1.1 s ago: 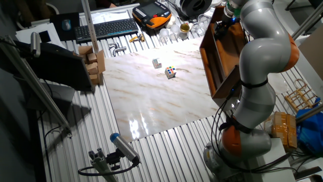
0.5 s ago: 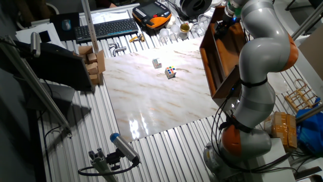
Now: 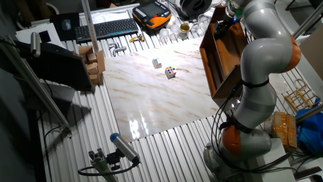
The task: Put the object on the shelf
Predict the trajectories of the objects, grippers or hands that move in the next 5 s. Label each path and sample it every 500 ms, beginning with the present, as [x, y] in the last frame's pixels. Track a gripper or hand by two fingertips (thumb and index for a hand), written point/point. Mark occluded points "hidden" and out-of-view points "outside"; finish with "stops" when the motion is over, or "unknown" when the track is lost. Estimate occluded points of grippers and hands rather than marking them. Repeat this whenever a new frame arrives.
gripper: [215, 32]/[224, 29] [215, 32]/[224, 29] [214, 32]/[224, 30] [213, 32]/[224, 29] [214, 31]/[226, 28] [213, 29]/[226, 26] [213, 29]/[222, 26] [214, 28]/[218, 27] [214, 28]/[214, 28] [209, 31]/[209, 31] [205, 35]/[205, 35]

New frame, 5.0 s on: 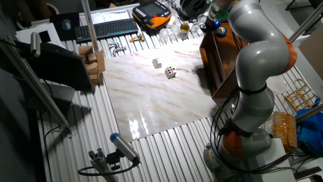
human hand: outside outside outside outside outside outside outside [118, 5]/[121, 7] [121, 10]/[123, 13] [123, 14]/[124, 19] [125, 16]/[126, 22]
gripper: [205, 35]/[205, 35] [200, 40]/[200, 40] [198, 45]/[198, 45] [198, 45]/[198, 45] [198, 45]/[198, 45] [194, 52]/[194, 52] [191, 59]/[191, 59] [192, 62]/[192, 62] stops

